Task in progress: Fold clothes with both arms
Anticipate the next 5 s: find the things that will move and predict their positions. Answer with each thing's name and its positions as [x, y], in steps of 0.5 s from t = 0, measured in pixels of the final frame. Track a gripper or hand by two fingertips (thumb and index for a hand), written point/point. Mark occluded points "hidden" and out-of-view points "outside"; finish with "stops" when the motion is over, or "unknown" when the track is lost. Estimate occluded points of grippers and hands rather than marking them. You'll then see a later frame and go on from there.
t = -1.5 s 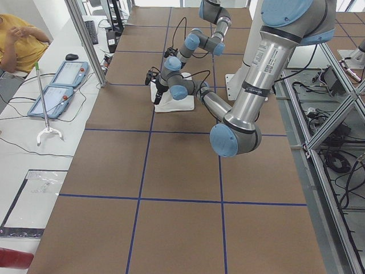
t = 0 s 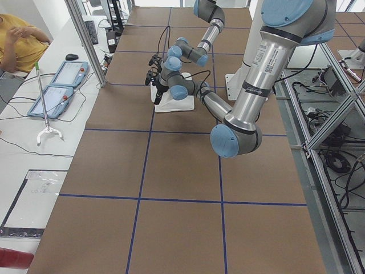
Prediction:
human hand on the left: [16, 28]/[21, 30] [16, 28]/[21, 30] [15, 27]/[20, 29] [15, 27]/[19, 29] [15, 27]/[20, 29] [10, 15]/[15, 15] [5, 7]/[8, 7] [2, 9]/[5, 10] [1, 9]/[4, 9] [1, 8]/[4, 7] outside
robot's right gripper: [154, 86]/[159, 78] [155, 84]/[157, 82] [154, 82]/[154, 82] [152, 77]/[153, 77] [151, 78]/[153, 75] [151, 82]/[156, 74] [164, 87]/[167, 79] [161, 84]/[164, 75] [155, 76]/[157, 67] [150, 70]/[152, 61] [151, 61]/[152, 53]

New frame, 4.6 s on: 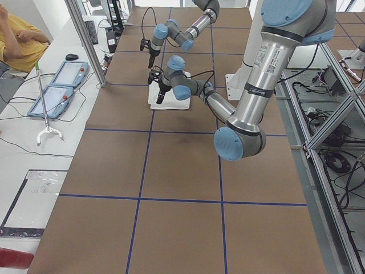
human hand on the left: [1, 7]/[3, 7] outside outside outside [1, 13]/[3, 13] [3, 17]/[6, 18] [6, 24]/[10, 25] [9, 28]/[14, 30] [14, 30]/[19, 31] stops
robot's left gripper: [158, 103]/[161, 92] [162, 103]/[166, 92] [157, 116]/[165, 106] [149, 163]/[162, 149] [158, 215]/[167, 195] [167, 214]/[172, 192] [163, 203]/[169, 181] [164, 202]/[170, 181] [166, 204]/[171, 182] [172, 208]/[177, 186] [173, 208]/[177, 186]
robot's right gripper: [150, 69]/[152, 60] [152, 56]/[153, 48] [161, 30]/[159, 23] [174, 9]/[172, 3] [187, 5]/[186, 0] [188, 5]/outside [187, 3]/outside [187, 3]/outside [187, 3]/outside [188, 3]/outside [190, 4]/outside

